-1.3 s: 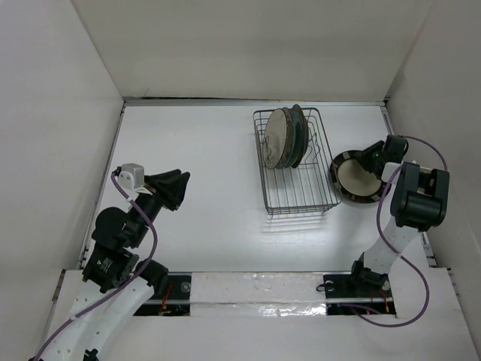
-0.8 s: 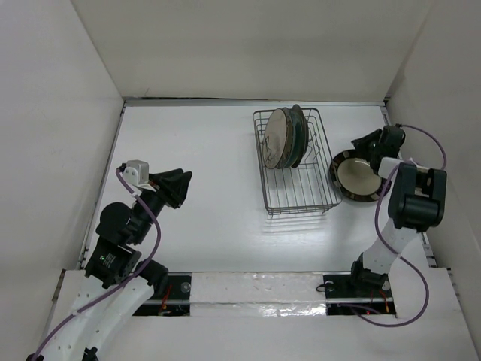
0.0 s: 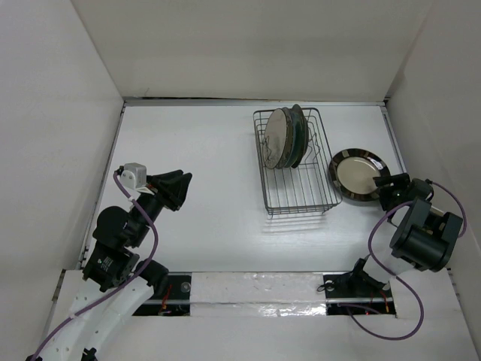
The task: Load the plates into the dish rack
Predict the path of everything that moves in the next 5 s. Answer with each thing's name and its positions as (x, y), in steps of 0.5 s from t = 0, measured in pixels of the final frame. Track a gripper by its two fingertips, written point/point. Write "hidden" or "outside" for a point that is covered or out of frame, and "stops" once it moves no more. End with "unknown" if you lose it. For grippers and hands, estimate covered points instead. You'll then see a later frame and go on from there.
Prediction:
cream plate with dark patterned rim: (359, 174) (357, 172) (356, 170) (360, 169) (369, 160) (364, 130) (348, 116) (333, 117) (322, 123) (316, 133) (316, 135)
robot's right gripper: (375, 178)/(379, 193) (372, 181)/(373, 188) (373, 181)/(373, 182) (376, 184)/(376, 185) (386, 174)/(386, 175) (389, 140)/(389, 140) (361, 121)/(362, 121) (354, 104)/(355, 105) (337, 109)/(338, 109) (325, 120)/(327, 120) (324, 109)/(350, 113)

